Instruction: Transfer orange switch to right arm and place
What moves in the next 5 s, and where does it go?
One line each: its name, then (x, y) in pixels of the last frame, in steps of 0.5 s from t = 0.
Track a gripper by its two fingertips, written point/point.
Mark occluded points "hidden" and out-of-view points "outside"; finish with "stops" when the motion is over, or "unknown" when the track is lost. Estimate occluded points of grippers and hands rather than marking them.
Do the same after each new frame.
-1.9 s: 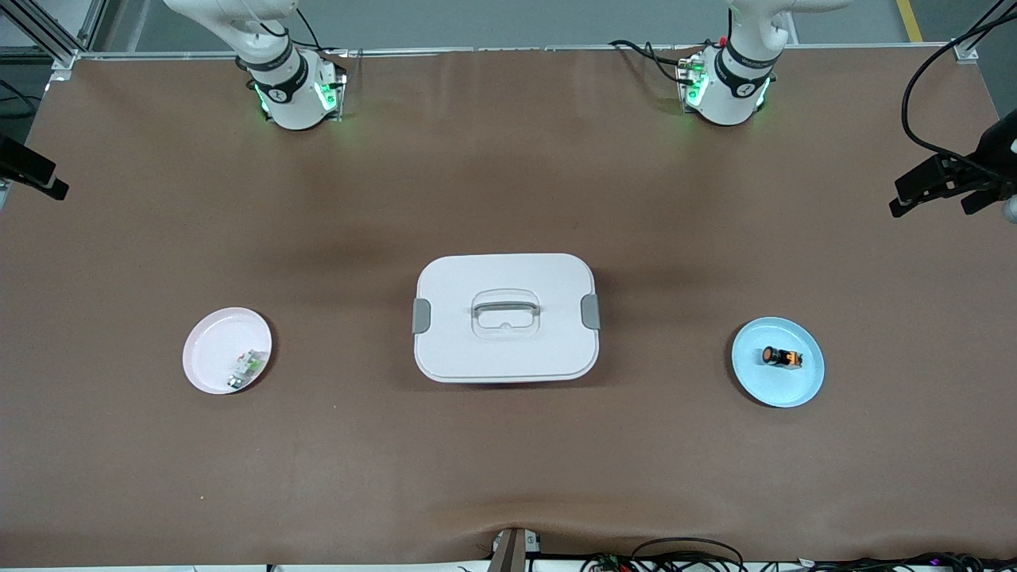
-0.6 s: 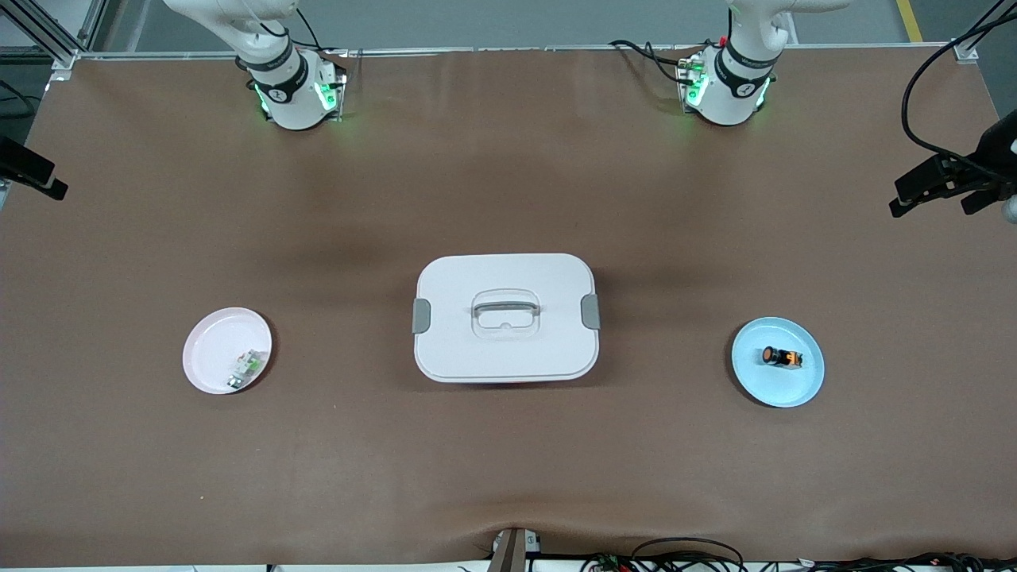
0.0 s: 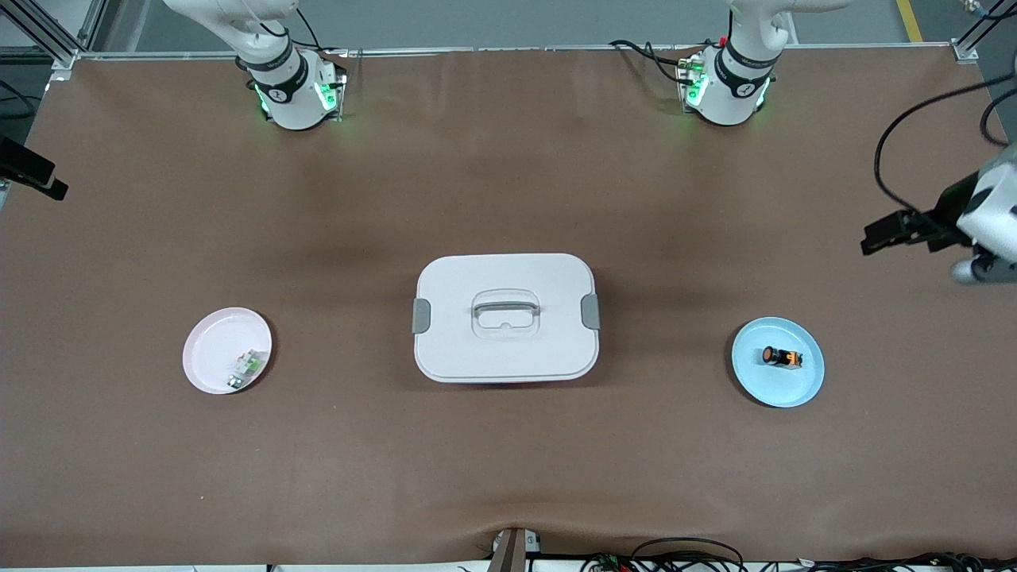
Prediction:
robot's left gripper: (866, 249)/(927, 246) (824, 314)/(878, 311) (807, 336)/(857, 339) (788, 351)/(834, 353) (777, 359)/(822, 362) (768, 361)/(811, 366) (765, 358)/(806, 364) (763, 355)/(804, 361) (766, 354)/(807, 359) (764, 353)/(804, 359) (767, 355)/(798, 360)

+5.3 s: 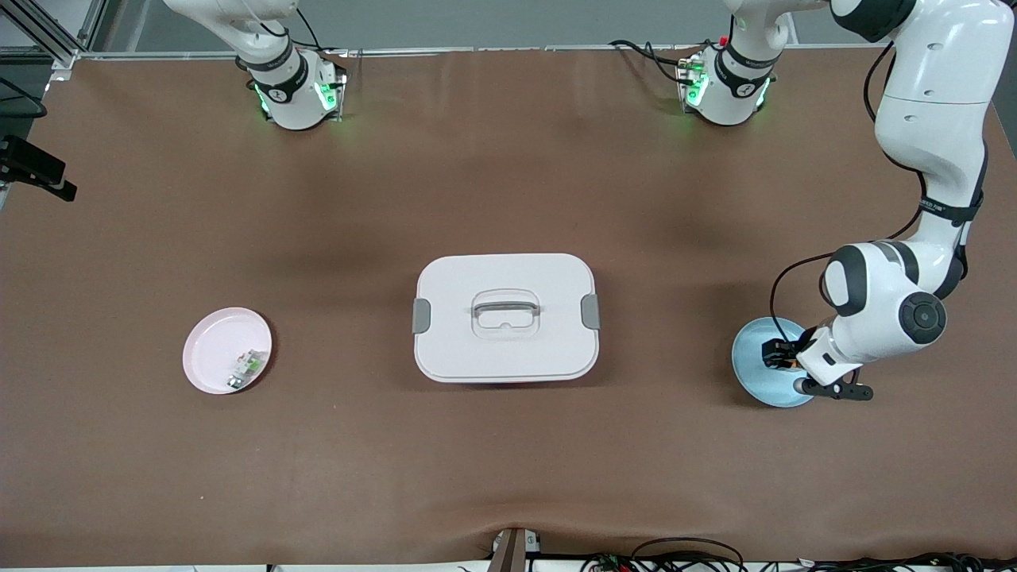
orange and black switch: (782, 357) (781, 361) (795, 354) (799, 341) (738, 326) (659, 292) (597, 250) (557, 245) (475, 240) (439, 235) (434, 232)
robot's left gripper: (767, 358)/(798, 361) (766, 366)/(796, 361) (786, 354)/(815, 341) (793, 344)/(817, 320) (726, 330)/(743, 298) (647, 302)/(660, 266) (583, 266)/(594, 226) (548, 268)/(551, 222) (472, 266)/(468, 219) (432, 256)/(433, 214) (428, 254)/(430, 213)
robot's right gripper: (0, 195)/(71, 195) outside/(70, 195) (2, 194)/(71, 195) (2, 193)/(69, 196) (3, 193)/(70, 196) outside/(61, 195) (37, 195)/(91, 199) (112, 207)/(145, 203) (164, 222)/(187, 216) (211, 226)/(237, 213) (305, 241)/(341, 232)

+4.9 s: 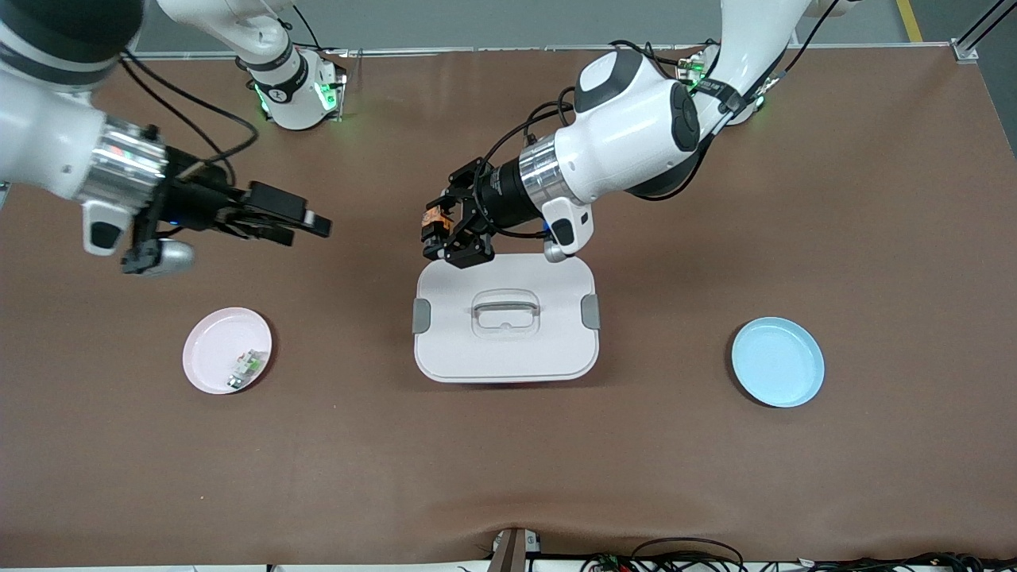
orange and black switch: (434, 232) (434, 234) (434, 234) (434, 234) (434, 235) (434, 235) (434, 236) (434, 237) (435, 239) (431, 244) (390, 247)
robot's left gripper: (427, 254)/(429, 212) (427, 254)/(429, 213) (426, 254)/(429, 213) (426, 254)/(429, 213) (427, 255)/(429, 214) (427, 256)/(429, 215) (428, 256)/(430, 215) (428, 256)/(430, 216) (431, 262)/(434, 210) (434, 265)/(436, 210) (478, 267)/(483, 213)
robot's right gripper: (295, 239)/(330, 230) (344, 227)/(381, 222) (387, 221)/(428, 216) (407, 223)/(448, 218) (412, 227)/(455, 222) (415, 231)/(454, 226) (433, 229)/(454, 226) (433, 229)/(454, 226) (434, 230)/(454, 227) (430, 232)/(451, 229) (376, 236)/(399, 225)

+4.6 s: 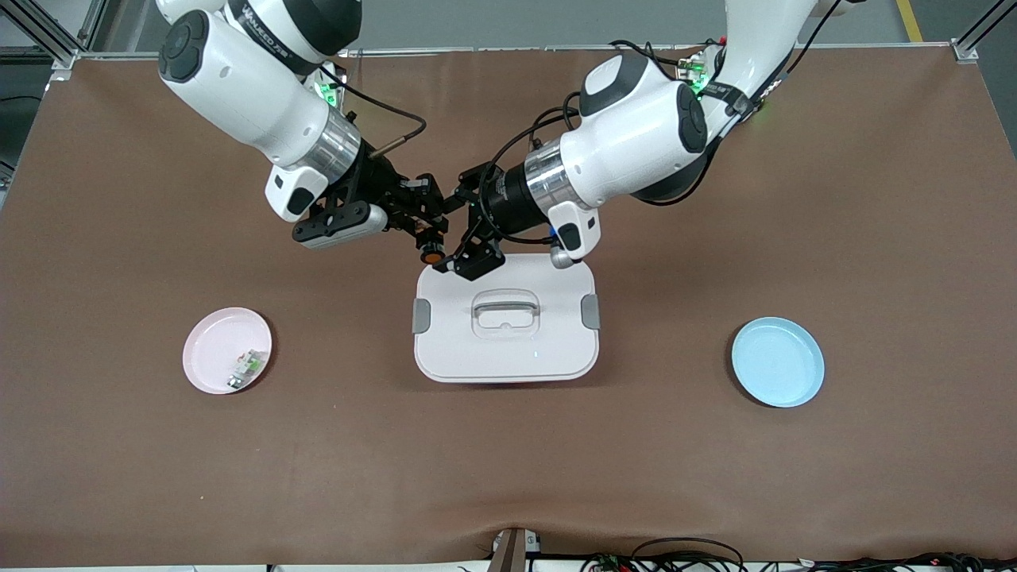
orange and black switch: (431, 245) (382, 248) (331, 257) (277, 276) (223, 294) (214, 308) (215, 321) (220, 332) (223, 337) stops
robot's left gripper: (436, 266)/(439, 211) (493, 265)/(499, 212) (597, 252)/(613, 206) (711, 260)/(738, 221) (811, 276)/(844, 244) (894, 265)/(934, 243) (932, 256)/(975, 237) stops
robot's right gripper: (425, 234)/(447, 228) (365, 239)/(387, 227) (307, 256)/(326, 239) (235, 279)/(250, 258) (197, 307)/(208, 286) (202, 320)/(211, 300) (193, 333)/(202, 314) (203, 342)/(212, 324) (208, 349)/(217, 331) (210, 349)/(218, 333) (202, 355)/(220, 321)

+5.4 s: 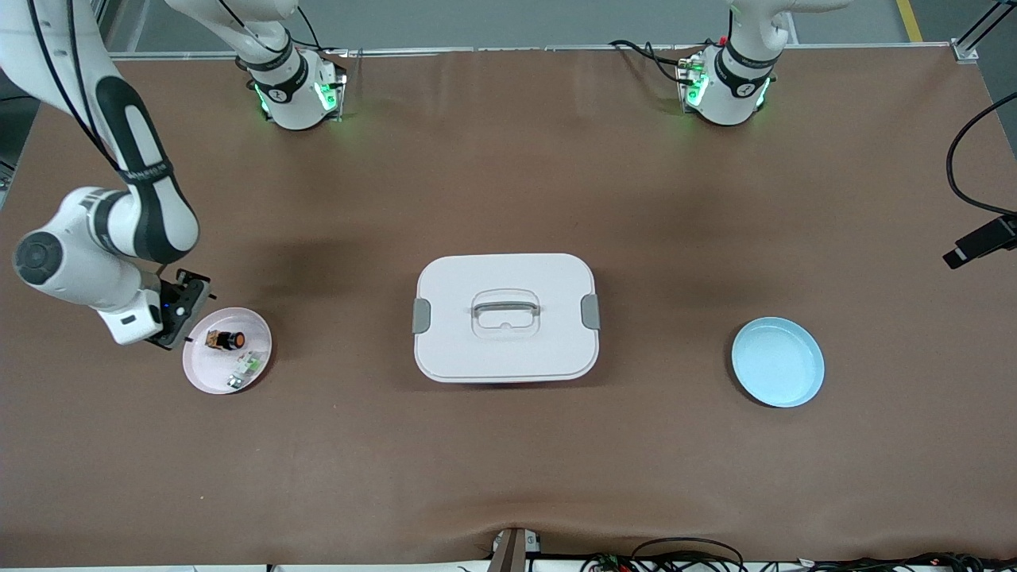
robot's left gripper: (950, 263)/(1002, 246) (893, 264)/(956, 254) (893, 237)/(957, 228) (890, 228)/(954, 220) (900, 228)/(966, 220) (899, 216)/(965, 208) (890, 224)/(955, 217) stops
robot's right gripper: (186, 337)/(208, 298) (133, 311)/(168, 272) (71, 288)/(122, 259) (31, 253)/(92, 237) outside/(56, 215) outside/(53, 213) (9, 200)/(74, 197) (25, 194)/(91, 188) (17, 190)/(86, 184) stops

